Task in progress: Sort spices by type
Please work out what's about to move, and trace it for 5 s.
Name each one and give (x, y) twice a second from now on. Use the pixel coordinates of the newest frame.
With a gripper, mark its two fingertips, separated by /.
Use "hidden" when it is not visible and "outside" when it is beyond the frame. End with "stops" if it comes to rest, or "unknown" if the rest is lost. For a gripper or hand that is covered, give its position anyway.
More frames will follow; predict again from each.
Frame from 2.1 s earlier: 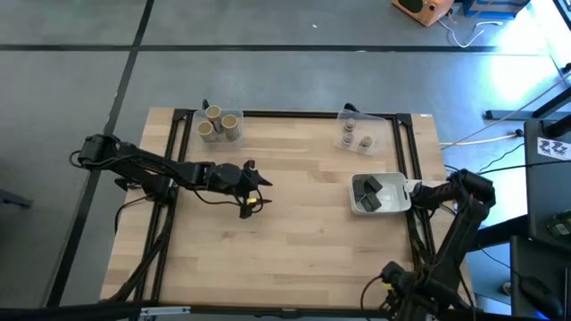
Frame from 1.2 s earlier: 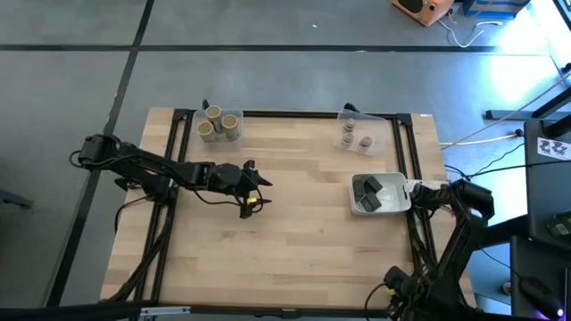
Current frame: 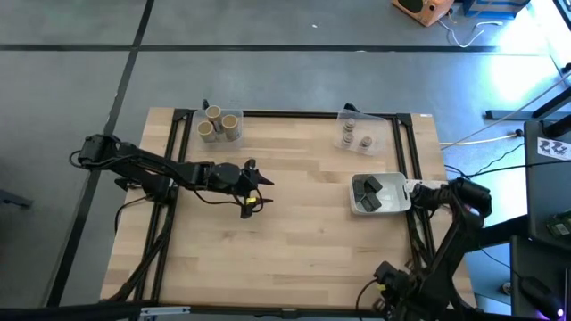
robot's right gripper: (387, 290)/(392, 285) (382, 237)/(388, 232) (390, 202)/(396, 199) (392, 198)/(398, 196) (390, 197)/(399, 195) (379, 206)/(394, 199) (374, 269)/(385, 259) (403, 297)/(415, 289) (418, 303)/(418, 303) (430, 309)/(431, 308) (420, 300)/(420, 299)

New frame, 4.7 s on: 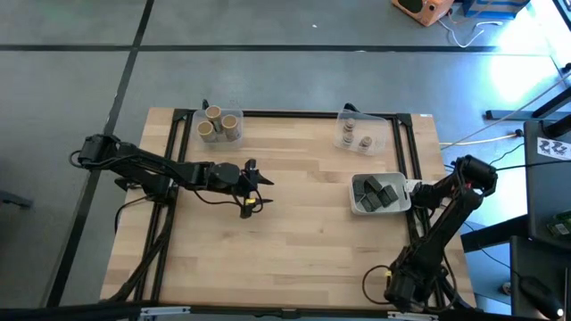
robot's right gripper: (426, 302)/(426, 302) (412, 295)/(412, 295) (416, 307)/(416, 307) (421, 307)/(421, 307) (419, 306)/(419, 306) (404, 295)/(404, 295) (379, 270)/(379, 270) (368, 261)/(369, 260) (372, 263)/(372, 263) (363, 261)/(371, 255) (358, 263)/(375, 250)

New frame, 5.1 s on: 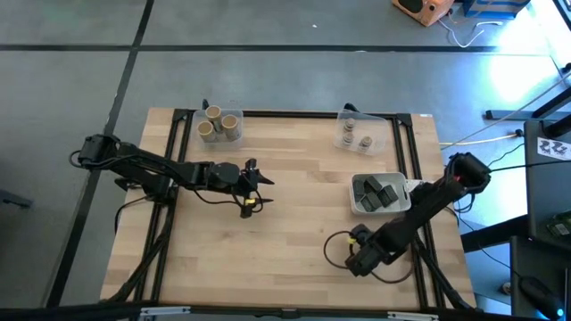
small spice jar with silver lid: hidden hidden hidden hidden (345, 159) (355, 131) (360, 129) (360, 129) (360, 129) hidden (360, 129)
robot's left gripper: (275, 185)/(274, 200) (275, 185)/(274, 200) (275, 184)/(274, 199) (275, 185)/(274, 199) (272, 186)/(271, 201) (271, 182)/(270, 197) (271, 179)/(271, 194) (271, 179)/(271, 194) (271, 176)/(271, 191) (258, 171)/(258, 175) (240, 172)/(240, 173)
robot's right gripper: (357, 264)/(374, 251) (359, 263)/(368, 256) (344, 254)/(350, 246) (339, 198)/(345, 189) (353, 144)/(360, 136) (357, 126)/(366, 122) (361, 129)/(370, 126) (358, 131)/(370, 127) (358, 124)/(373, 117) (335, 134)/(339, 129) (321, 163)/(322, 161)

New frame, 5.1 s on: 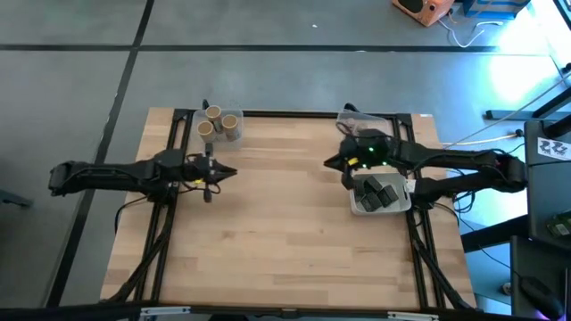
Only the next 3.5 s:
robot's left gripper: (238, 172)/(238, 173) (232, 170)/(232, 171) (232, 172)/(232, 173) (229, 176)/(229, 177) stops
robot's right gripper: (324, 165)/(324, 163) (338, 166)/(338, 165) (348, 171)/(348, 170) (354, 173)/(354, 172) (356, 179)/(356, 178) stops

